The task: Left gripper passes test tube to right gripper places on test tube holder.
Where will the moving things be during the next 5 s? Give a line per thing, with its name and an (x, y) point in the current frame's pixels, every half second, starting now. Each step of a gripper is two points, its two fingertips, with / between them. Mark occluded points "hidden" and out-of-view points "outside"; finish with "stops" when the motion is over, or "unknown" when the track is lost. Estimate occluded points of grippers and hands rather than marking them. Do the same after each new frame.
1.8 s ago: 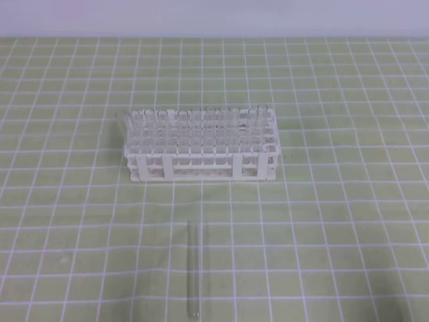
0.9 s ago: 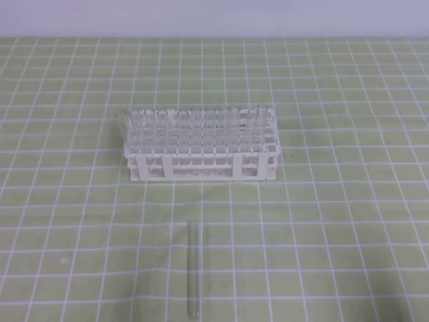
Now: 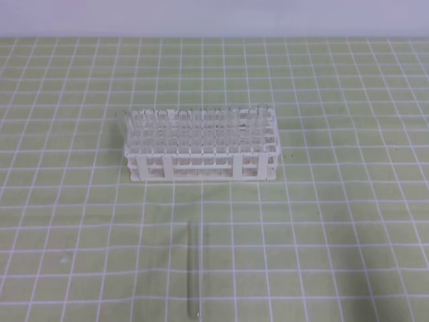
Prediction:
left gripper: outside outside (101, 258)/(106, 258) (153, 256)/(163, 257) (177, 268)/(197, 270) (181, 280)/(210, 284) (182, 286)/(210, 290) (183, 285)/(211, 289) (182, 288)/(208, 293) (181, 293)/(204, 298) (181, 293)/(201, 298)
right gripper: outside outside (427, 229)/(428, 218) (423, 228)/(425, 215) (421, 226)/(423, 213) (420, 224)/(422, 211) (418, 223)/(420, 210) (415, 225)/(417, 211) stops

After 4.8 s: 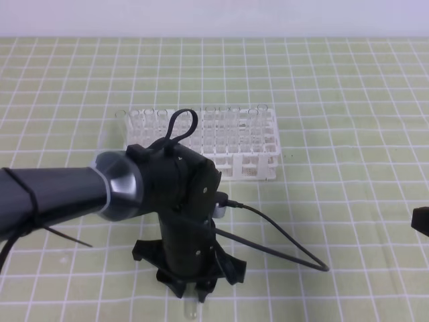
clear glass test tube: (194, 270) (199, 261) (203, 252) (202, 200) (151, 180) (109, 186) (125, 183) (150, 186) (159, 191) (165, 194) (168, 194)
left gripper: (180, 296)/(201, 301) (182, 288)/(200, 293) (185, 279)/(199, 284) (182, 226)/(197, 236) (144, 209)/(160, 221) (116, 212)/(134, 224) (130, 211)/(148, 223) (152, 210)/(167, 221) (160, 207)/(176, 219) (162, 210)/(178, 223) (164, 212)/(179, 224)
right gripper: (412, 224)/(414, 211) (411, 226)/(413, 212) (409, 228)/(411, 213) (400, 207)/(402, 192) (347, 182)/(349, 166) (278, 141)/(280, 127) (254, 147)/(260, 134) (217, 158)/(243, 137) (169, 150)/(210, 122) (143, 152)/(185, 122) (135, 152)/(170, 127)

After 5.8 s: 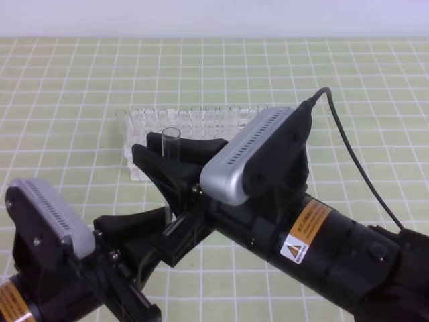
clear glass test tube: (172, 191) (175, 188) (186, 182) (186, 189) (241, 131) (287, 98) (300, 89) (291, 92) (282, 98) (275, 102) (275, 101)
left gripper: (167, 211)/(181, 223) (167, 204)/(184, 243) (125, 209)/(135, 220) (76, 272)/(87, 285) (72, 301)/(83, 314) stops
right gripper: (135, 150)/(150, 138) (139, 148)/(153, 136) (147, 143)/(163, 130) (149, 151)/(164, 137) (219, 93)/(234, 84) (264, 54)/(280, 48) (278, 42)/(294, 37) (277, 50)/(291, 45) (270, 59)/(283, 55) (263, 65)/(275, 61) (262, 63)/(275, 59)

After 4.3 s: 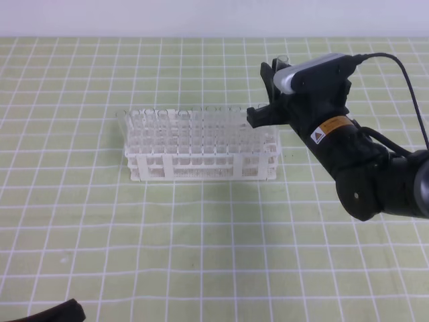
clear glass test tube: (276, 103) (275, 101) (274, 100) (273, 104) (272, 112) (272, 120) (273, 130) (274, 139) (275, 143) stops
right gripper: (263, 66)/(276, 62) (262, 64)/(275, 60) (262, 62)/(274, 58) (261, 68)/(273, 64) (259, 77)/(271, 73) (257, 80)/(271, 76) (256, 81)/(272, 76) (255, 81)/(273, 75) (272, 76)/(291, 69) (296, 68)/(318, 58) outside

